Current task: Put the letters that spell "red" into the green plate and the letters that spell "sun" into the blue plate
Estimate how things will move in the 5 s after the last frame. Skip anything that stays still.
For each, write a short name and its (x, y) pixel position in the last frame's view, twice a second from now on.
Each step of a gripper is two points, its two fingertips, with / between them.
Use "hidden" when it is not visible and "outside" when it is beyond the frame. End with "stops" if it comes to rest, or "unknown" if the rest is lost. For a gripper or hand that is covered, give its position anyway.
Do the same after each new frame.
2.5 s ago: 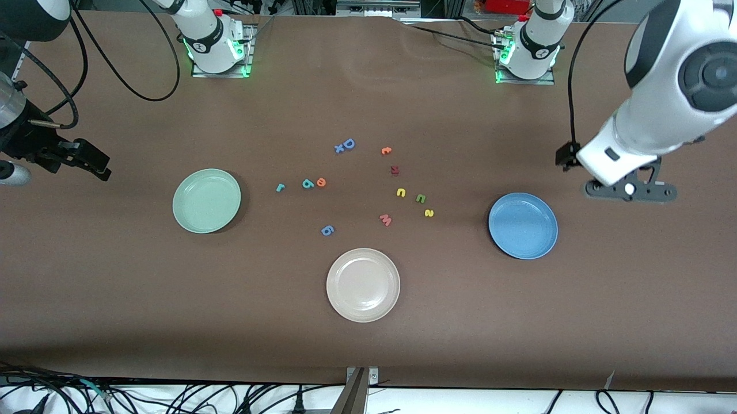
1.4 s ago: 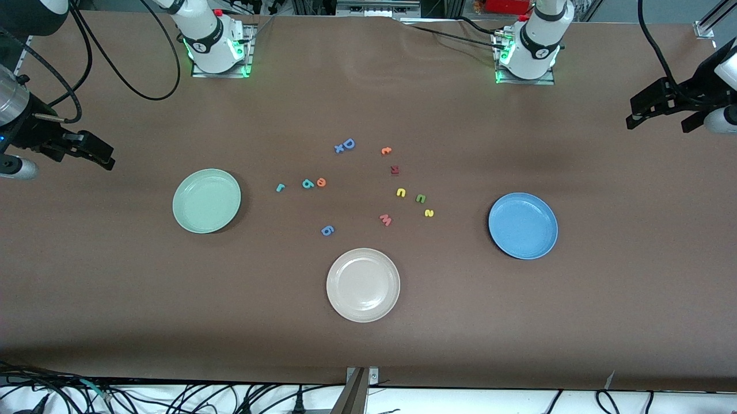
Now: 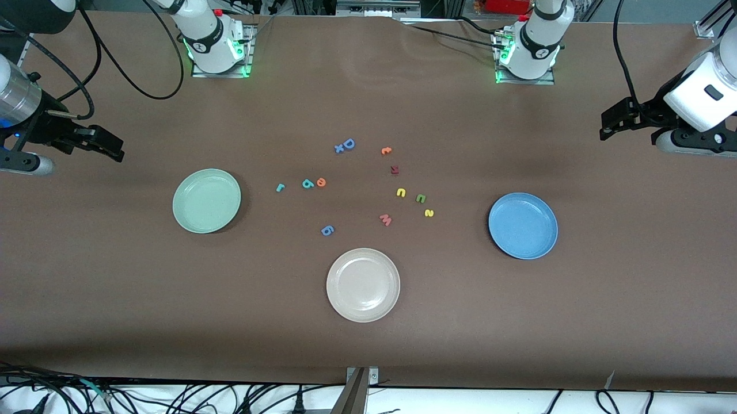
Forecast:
robot's left gripper: (603, 135)/(650, 139) (609, 137)/(656, 140) (612, 137)/(659, 140) (612, 137)/(659, 140) (611, 136)/(658, 140) (611, 137)/(659, 140) (611, 137)/(659, 140) (611, 137)/(659, 140) (569, 171)/(609, 174) (524, 172)/(562, 180) (467, 191)/(502, 199)
robot's right gripper: (75, 151)/(120, 158) (80, 160)/(125, 167) (87, 163)/(132, 169) (88, 162)/(132, 168) (89, 164)/(134, 169) (97, 178)/(141, 183) (104, 186)/(147, 191) (106, 185)/(148, 191) (118, 186)/(159, 191) (133, 185)/(175, 188) (151, 182)/(192, 186)

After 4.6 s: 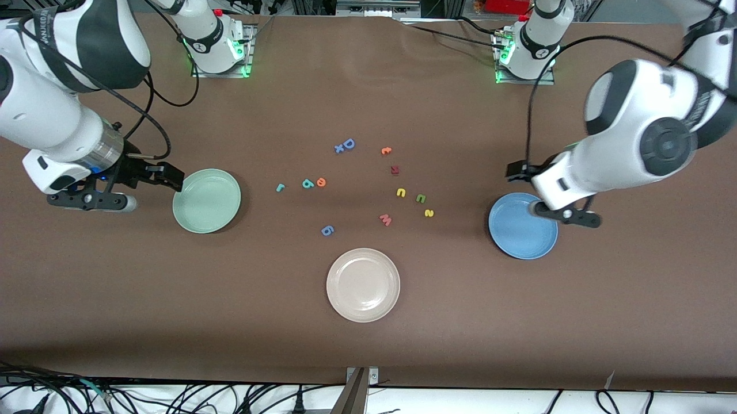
robot's left gripper: (510, 177)/(548, 186) (459, 194)/(493, 201) (430, 195)/(460, 201) (414, 192)/(444, 197) (406, 196)/(434, 200) (406, 198)/(433, 202) (403, 195)/(429, 200) (409, 196)/(421, 198) (416, 193)/(424, 194) (452, 194)/(460, 196) (499, 208)/(508, 211)
robot's right gripper: (138, 185)/(180, 188) (153, 182)/(193, 186) (169, 179)/(208, 184) (225, 178)/(260, 185) (250, 176)/(280, 182) (260, 179)/(287, 185) (272, 187)/(291, 190) (275, 187)/(289, 190) (278, 188)/(286, 190) (279, 188)/(283, 189) (247, 180)/(252, 181)

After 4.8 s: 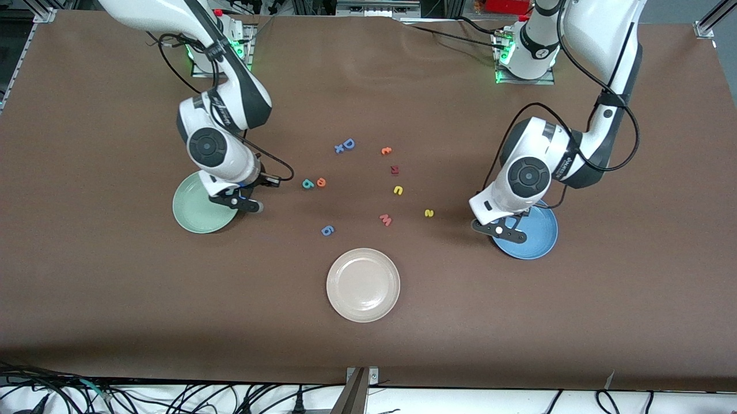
robot's left gripper: (491, 208)/(500, 210) (501, 207)/(519, 214) (457, 200)/(487, 213) (412, 211)/(441, 219) (415, 212)/(444, 217) (420, 211)/(443, 214) (424, 211)/(435, 212) (428, 210)/(437, 211) (470, 209)/(479, 211) (506, 208)/(515, 211) (514, 205)/(528, 210)
robot's right gripper: (264, 182)/(268, 183) (208, 187)/(213, 187) (191, 200)/(195, 200) (193, 204)/(199, 205) (179, 201)/(205, 203) (221, 183)/(248, 190) (276, 174)/(302, 187) (295, 172)/(319, 186) (296, 175)/(318, 187) (299, 178)/(317, 187) (300, 179)/(315, 187)

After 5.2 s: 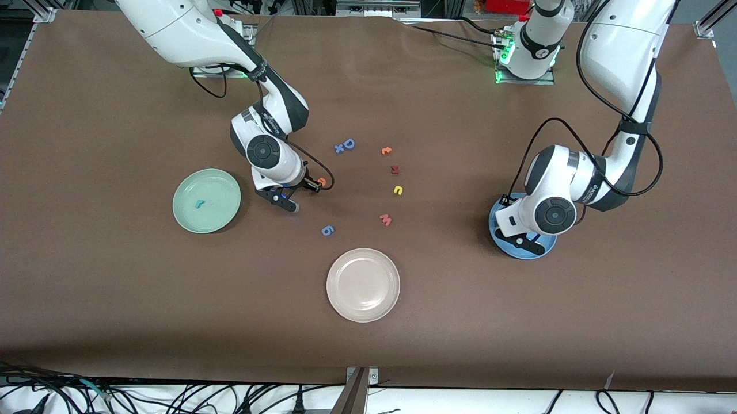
robot's left gripper: (509, 203)/(532, 212) (477, 196)/(507, 208) (426, 195)/(457, 200) (389, 181)/(418, 184) (391, 189)/(417, 192) (394, 190)/(409, 192) (396, 191)/(404, 192) (410, 197)/(418, 198) (456, 219)/(465, 221) (515, 237)/(524, 240) (514, 233)/(537, 242)
robot's right gripper: (300, 180)/(315, 187) (305, 182)/(314, 187) (296, 179)/(306, 184) (246, 183)/(257, 188) (203, 196)/(215, 198) (209, 192)/(222, 194) (199, 188)/(227, 193) (230, 175)/(260, 184) (286, 169)/(312, 184) (310, 175)/(334, 189) (307, 176)/(329, 190)

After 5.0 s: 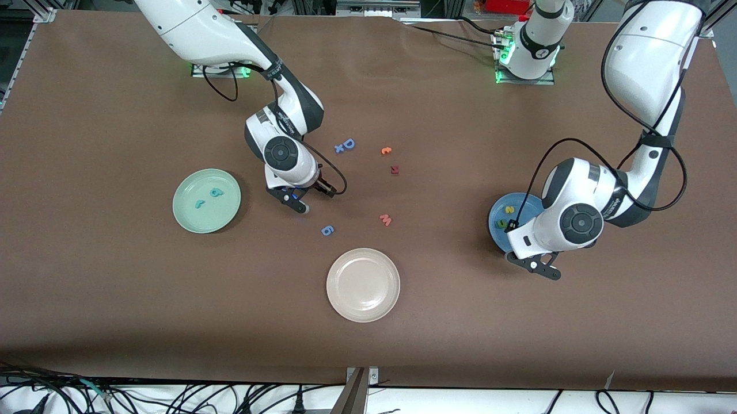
robot's left gripper: (514, 233)/(537, 242) (515, 223)/(552, 237) (559, 212)/(603, 223) (585, 184)/(630, 199) (583, 170)/(627, 184) (589, 157)/(634, 172) (589, 154)/(635, 168) (588, 154)/(634, 168) (591, 150)/(638, 161) (593, 144)/(640, 153) (597, 144)/(643, 153)
robot's right gripper: (307, 176)/(329, 190) (314, 177)/(329, 188) (317, 180)/(328, 187) (319, 181)/(326, 186) (311, 180)/(318, 185) (261, 181)/(269, 185) (209, 188)/(218, 190) (200, 183)/(208, 184) (197, 182)/(208, 184) (179, 184)/(209, 189) (152, 179)/(187, 186)

